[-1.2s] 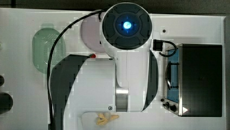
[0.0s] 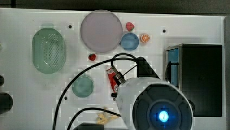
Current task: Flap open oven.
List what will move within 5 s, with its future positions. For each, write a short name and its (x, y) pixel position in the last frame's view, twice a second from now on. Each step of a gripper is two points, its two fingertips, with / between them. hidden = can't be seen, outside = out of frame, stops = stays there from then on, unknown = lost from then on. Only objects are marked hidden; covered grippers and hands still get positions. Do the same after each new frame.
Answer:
blue oven door with black handle: (173, 75) (173, 75) (173, 75) (173, 75) (173, 75) (173, 75) (172, 75) (171, 75) (161, 75) (155, 74) (153, 74)
gripper: (130, 95)/(124, 87) (148, 90)/(143, 83) (164, 81)/(158, 77) (176, 80)/(170, 79) (181, 81)/(175, 80) (178, 79)/(173, 78) (175, 78)/(170, 77) (168, 76)/(163, 76) (154, 74)/(149, 75) (144, 76)/(140, 77) (140, 78)/(136, 78)

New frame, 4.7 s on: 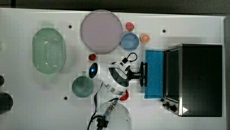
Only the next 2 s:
gripper: (141, 77)/(137, 77) (139, 77)/(135, 77) (135, 73)/(130, 71) (140, 66)/(135, 61) (144, 79)/(139, 71)

